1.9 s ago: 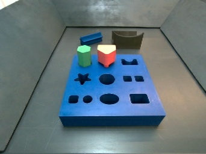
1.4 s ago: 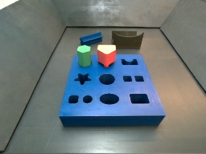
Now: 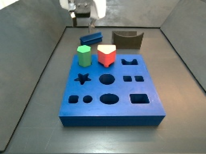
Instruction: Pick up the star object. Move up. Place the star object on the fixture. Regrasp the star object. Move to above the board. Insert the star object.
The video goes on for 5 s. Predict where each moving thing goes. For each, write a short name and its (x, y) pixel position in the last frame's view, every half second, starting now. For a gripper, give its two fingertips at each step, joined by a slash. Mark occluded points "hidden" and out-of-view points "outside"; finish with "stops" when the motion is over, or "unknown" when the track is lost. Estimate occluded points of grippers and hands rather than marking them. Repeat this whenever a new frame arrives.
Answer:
blue star peg: (91, 39) (91, 39) (91, 39) (91, 39) (91, 39) (91, 39) (90, 39) (89, 39) (88, 37) (88, 29) (88, 22)
gripper: (91, 33)/(76, 28) (89, 41)/(79, 34) (91, 47)/(82, 38) (91, 46)/(82, 38) (92, 46)/(84, 39) (93, 46)/(85, 39) (90, 44)/(87, 41) (88, 44)/(84, 41) (88, 43)/(84, 39) (87, 35)/(83, 32) (88, 29)/(83, 26)

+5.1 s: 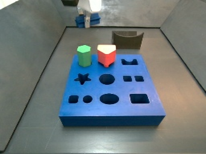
blue star peg: (88, 20) (87, 9) (92, 9) (97, 9) (102, 9) (112, 13) (124, 1) (128, 1) (130, 2) (128, 14) (128, 27)
gripper: (87, 27)/(83, 24) (86, 16)/(82, 14) (85, 4)/(81, 2) (95, 11)/(87, 10) (107, 16)/(98, 16) (118, 19)/(108, 20) (129, 5)/(119, 6) (135, 4)/(125, 5) (136, 4)/(126, 5) (133, 19)/(124, 19) (133, 34)/(124, 34)

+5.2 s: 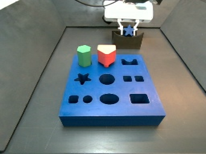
gripper: (133, 37)/(124, 37) (139, 35)/(120, 35) (142, 21)/(121, 21) (146, 9)/(123, 7) (148, 2)/outside (147, 2)/outside (146, 1)/outside outside outside outside (138, 15)/(118, 14)

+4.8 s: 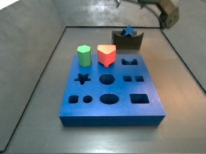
blue star peg: (127, 32) (127, 32) (127, 32) (129, 27) (132, 15) (135, 3) hidden hidden hidden hidden hidden
gripper: (140, 9)/(119, 8) (137, 23)/(117, 23) (136, 34)/(117, 34) (133, 30)/(125, 30) (139, 15)/(129, 16) outside outside outside outside outside outside

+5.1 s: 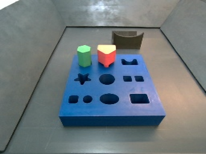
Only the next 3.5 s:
blue star peg: hidden hidden (86, 9) (76, 26) (81, 41) (82, 61) (80, 64) (81, 69)
gripper: outside outside outside (84, 25)/(67, 21) (88, 39)/(74, 34) (90, 61)/(78, 56) (88, 63)/(76, 57) (87, 71)/(76, 65)

